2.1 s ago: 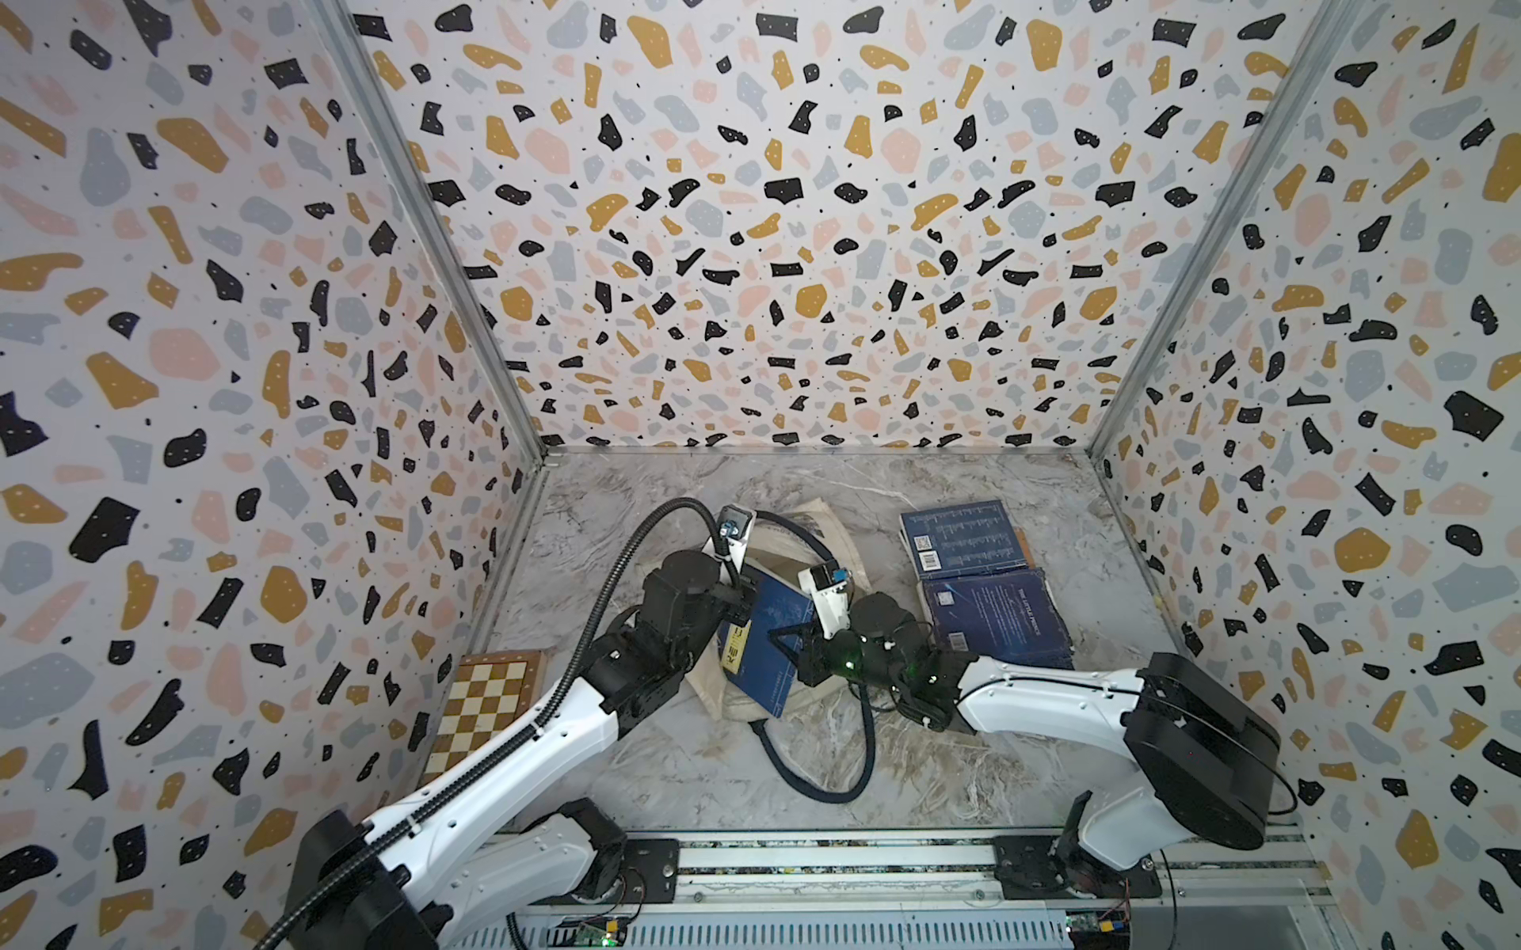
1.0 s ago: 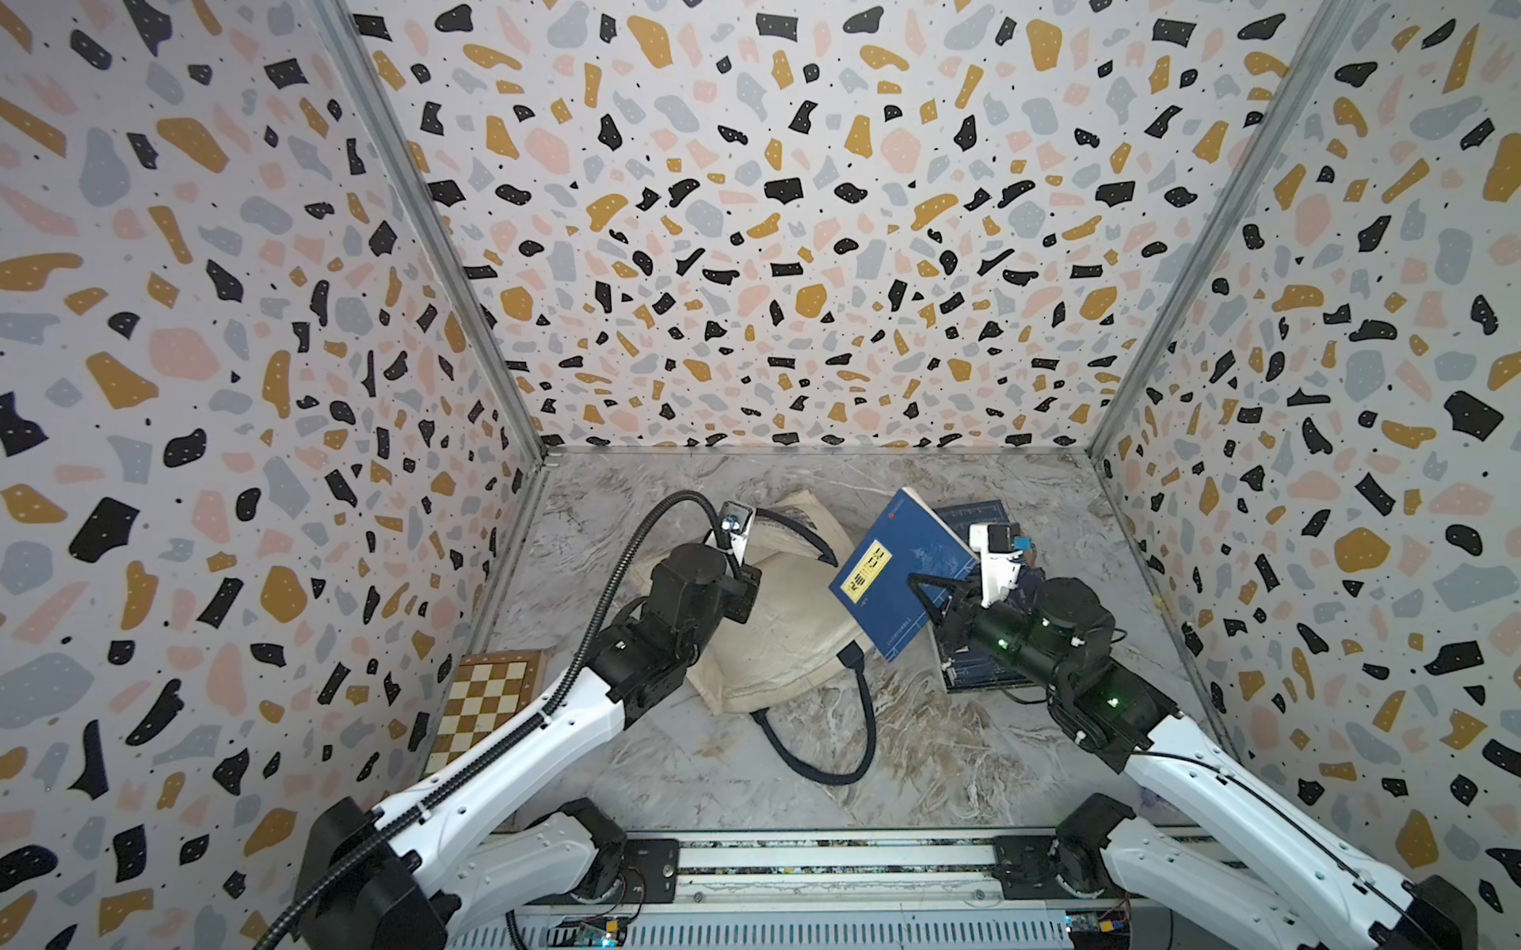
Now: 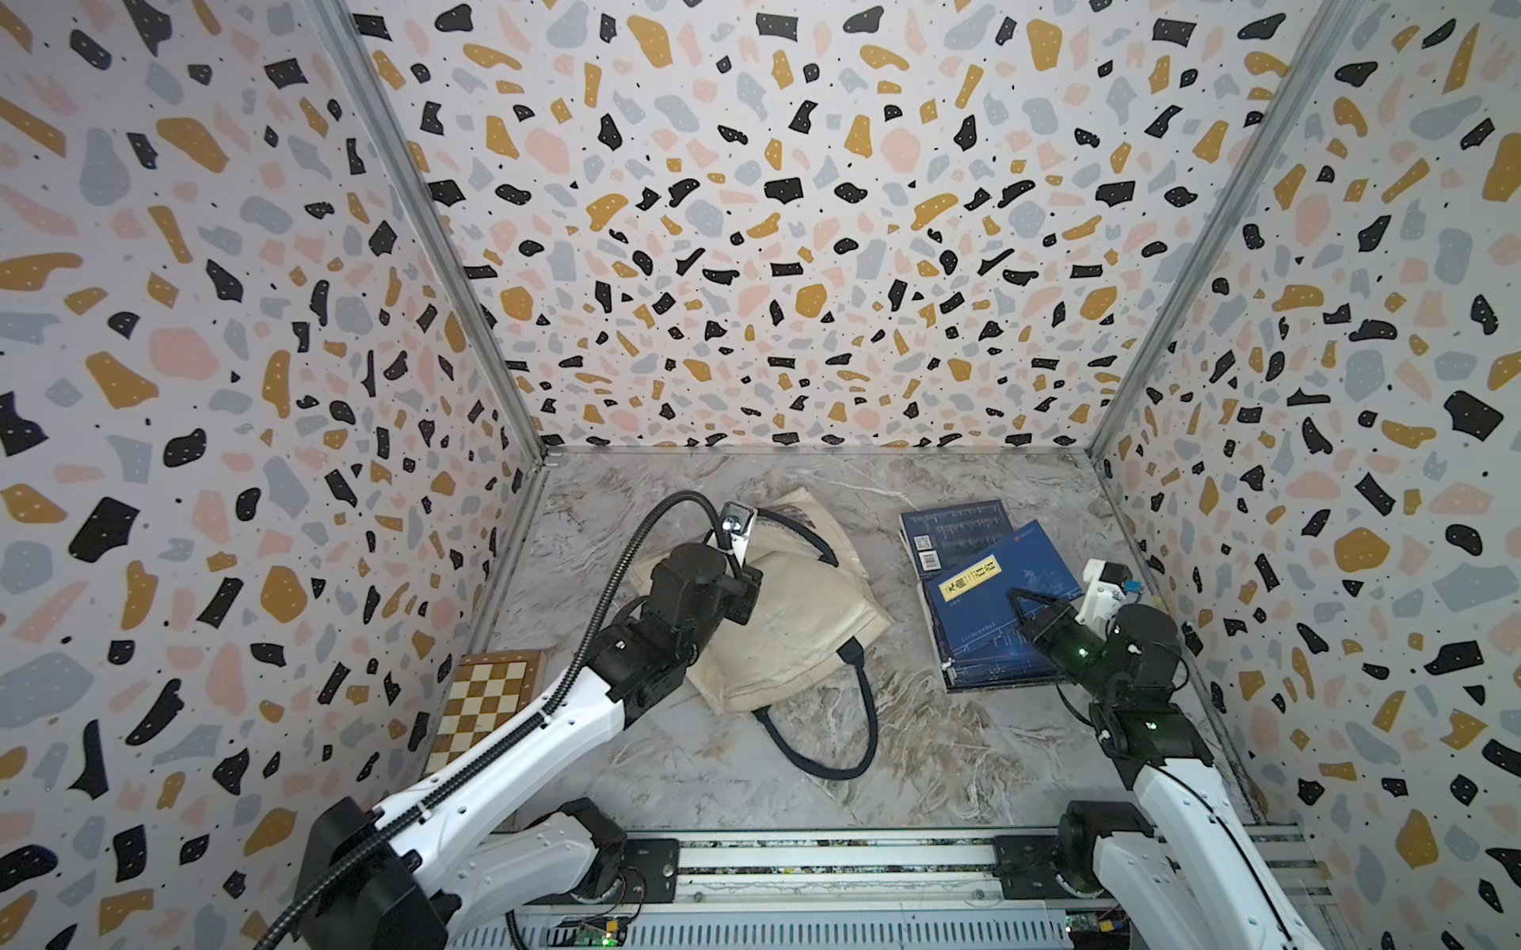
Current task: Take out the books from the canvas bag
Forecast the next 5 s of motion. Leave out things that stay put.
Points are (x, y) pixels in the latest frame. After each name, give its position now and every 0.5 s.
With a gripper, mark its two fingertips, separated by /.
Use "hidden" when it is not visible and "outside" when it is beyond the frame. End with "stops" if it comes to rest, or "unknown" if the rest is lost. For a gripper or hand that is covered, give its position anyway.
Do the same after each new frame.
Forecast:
robot's right gripper: (1008, 592)/(1010, 595) (1002, 628)/(1004, 632) (1010, 627)/(1011, 631) (1004, 619)/(1007, 629) (1002, 614)/(1012, 642) (1005, 629)/(1021, 662) (1005, 636)/(1025, 668) (930, 652)/(956, 663) (854, 692)/(881, 690) (835, 711)/(866, 719) (815, 715)/(845, 728)

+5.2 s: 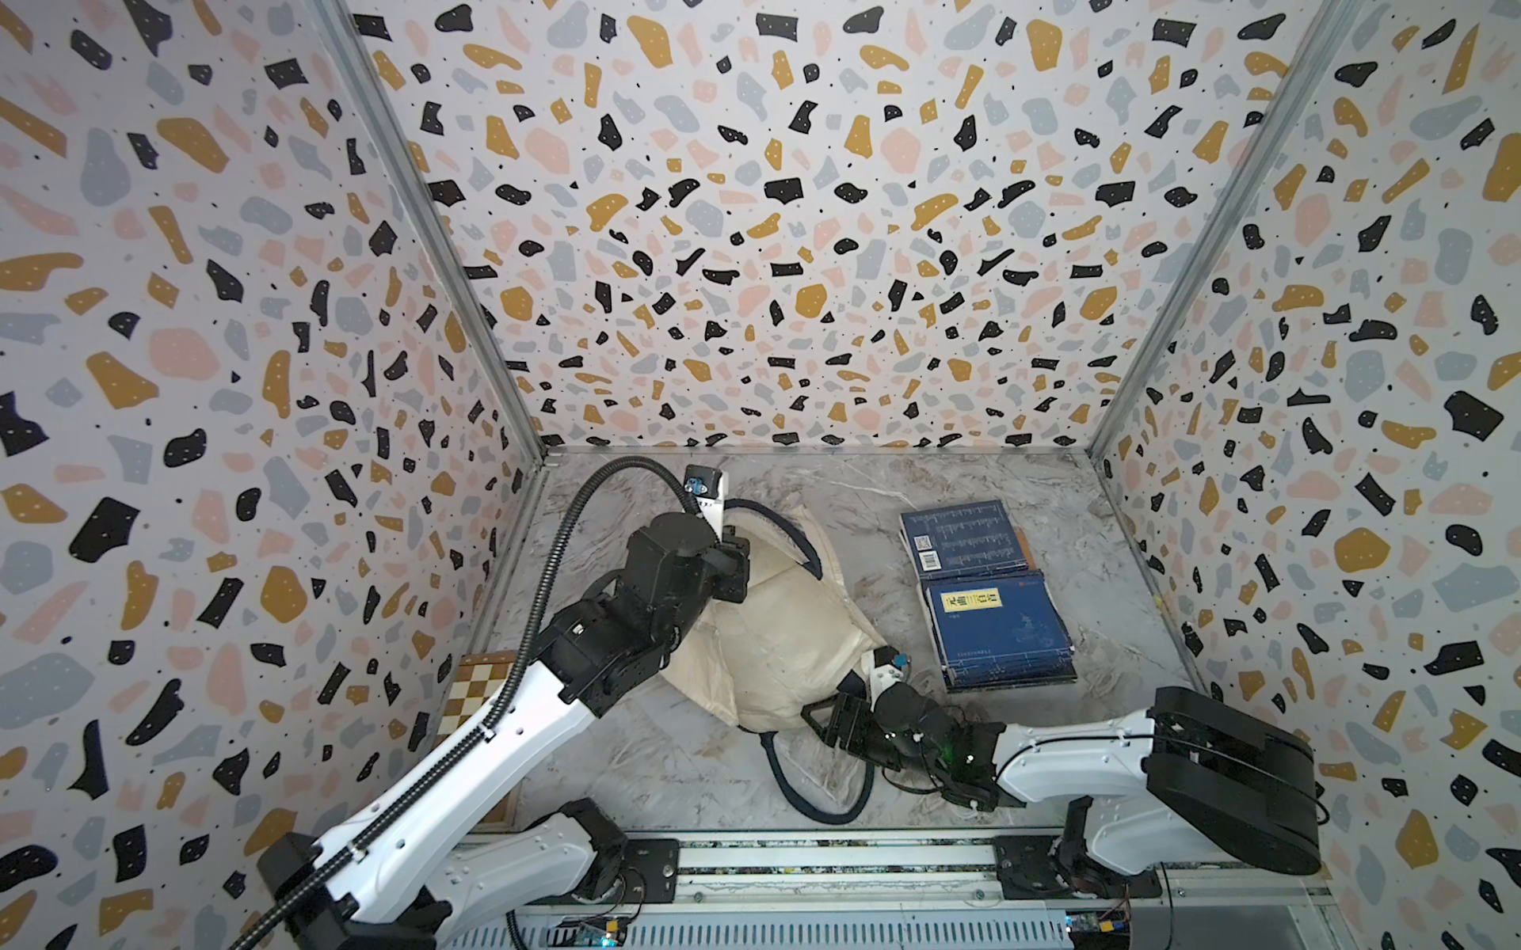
beige canvas bag: (763, 627) (765, 632) (770, 626) (768, 625) (767, 624) (761, 622) (755, 604) (764, 570) (776, 567) (786, 570) (791, 570)
robot's left gripper: (731, 528)/(733, 529) (738, 526)/(740, 527) (740, 524)/(743, 524) (743, 535)/(745, 535) (737, 538)/(740, 539) (639, 510)/(720, 517) (599, 541)/(681, 542) (586, 549)/(667, 547) stops
robot's right gripper: (804, 712)/(832, 725) (794, 729)/(822, 746) (791, 701)/(814, 719) (787, 690)/(797, 698) (795, 685)/(796, 686) (795, 664)/(796, 664) (783, 594)/(785, 594) (780, 566)/(782, 566) (785, 554)/(799, 554) (788, 552)/(816, 551) (813, 543)/(846, 539)

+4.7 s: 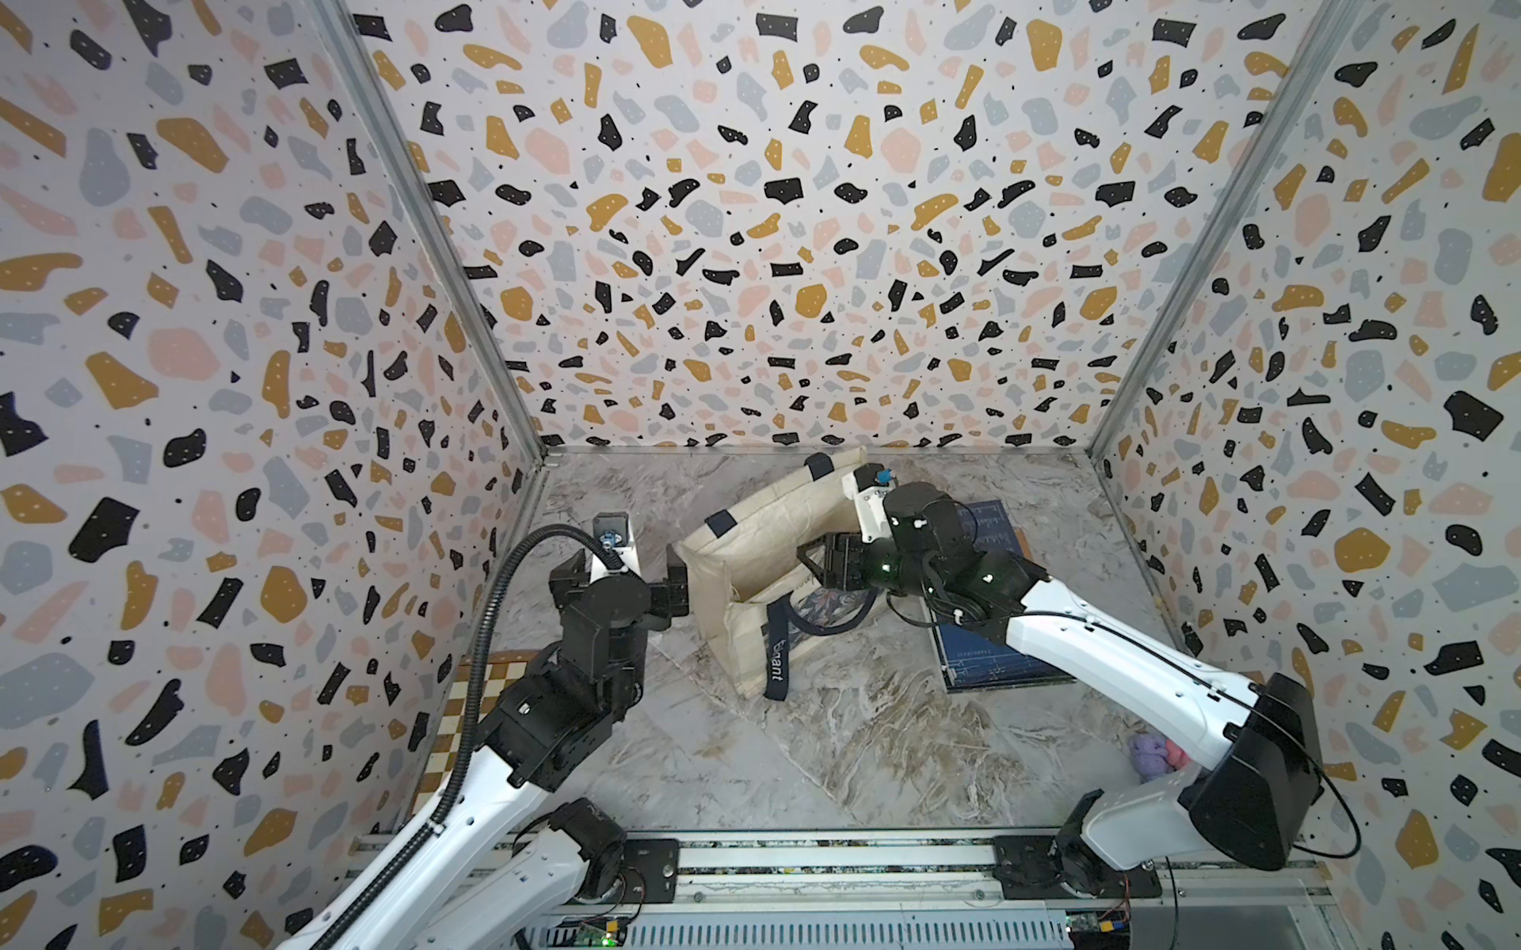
robot's left gripper: (587, 552)/(667, 549) (589, 553)/(668, 549) (577, 559)/(653, 549) (575, 590)/(643, 581) (563, 597)/(626, 584) (613, 594)/(670, 593) stops
robot's right gripper: (796, 553)/(828, 551) (822, 538)/(872, 529) (955, 515)/(1016, 520) (1022, 566)/(1087, 580) (1002, 579)/(1062, 584) (990, 583)/(1049, 582) (998, 582)/(1058, 584) stops

